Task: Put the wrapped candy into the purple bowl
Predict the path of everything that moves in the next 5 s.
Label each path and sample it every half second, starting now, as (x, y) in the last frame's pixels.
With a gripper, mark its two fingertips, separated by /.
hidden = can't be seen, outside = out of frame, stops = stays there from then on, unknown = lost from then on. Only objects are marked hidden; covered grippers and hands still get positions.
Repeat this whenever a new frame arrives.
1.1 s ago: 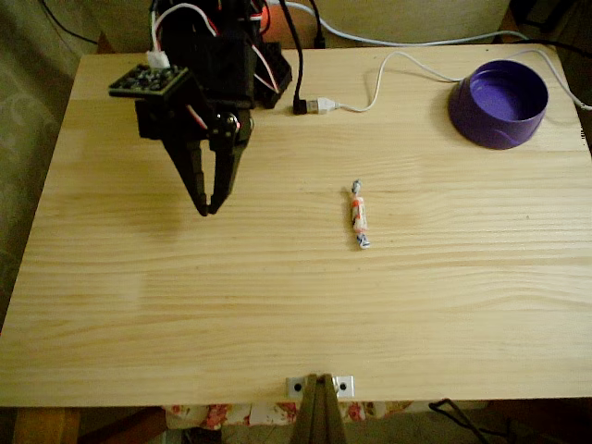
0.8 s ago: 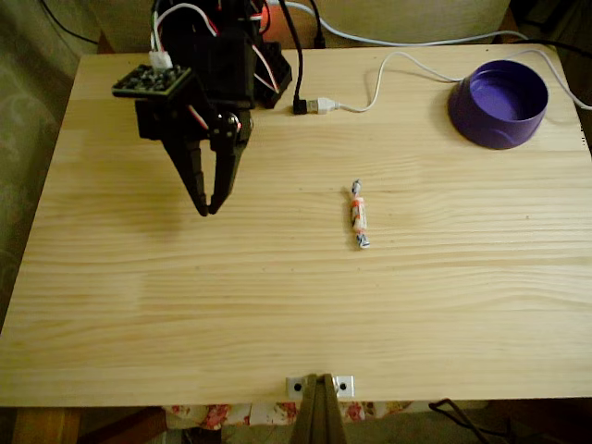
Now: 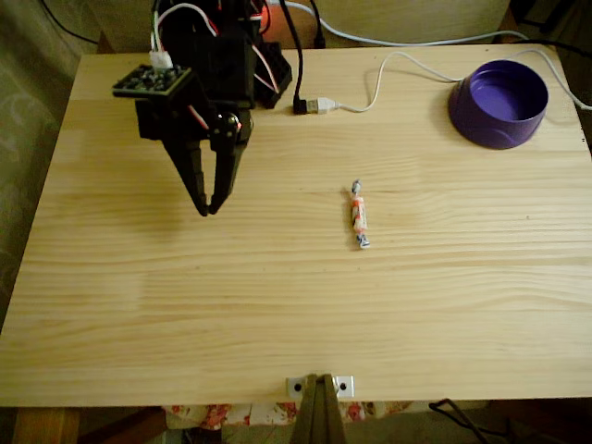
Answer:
gripper: (208, 216)/(210, 216) (213, 214)/(215, 214) (223, 209)/(225, 209) (262, 195)/(264, 194) (319, 190)/(322, 190) (373, 186)/(395, 183) (370, 201)/(398, 199) (347, 206)/(370, 206) (348, 211)/(370, 212) (349, 213)/(367, 214) (348, 215)/(358, 215)

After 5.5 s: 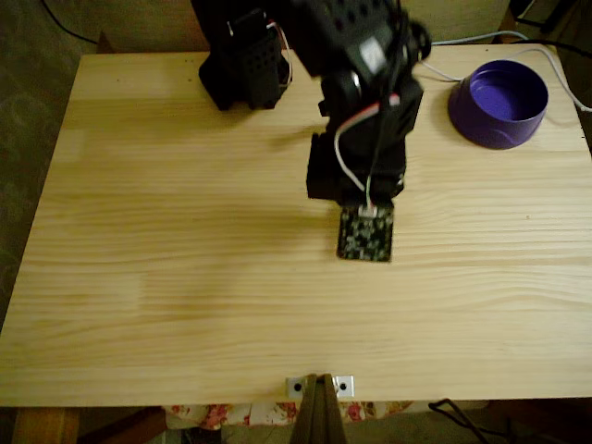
wrapped candy: hidden (462, 151) (574, 36) (565, 43) (551, 52) (533, 73) (515, 94) (500, 111) stops
gripper: (352, 212)/(363, 212) (455, 160)/(470, 152) (581, 32)/(590, 17) (579, 57)/(585, 45) (530, 62)/(535, 53) (523, 66)/(533, 47) (529, 73)/(531, 70) (529, 146)/(531, 144) (290, 192)/(293, 191) (195, 202)/(197, 202) (199, 201)/(200, 202)

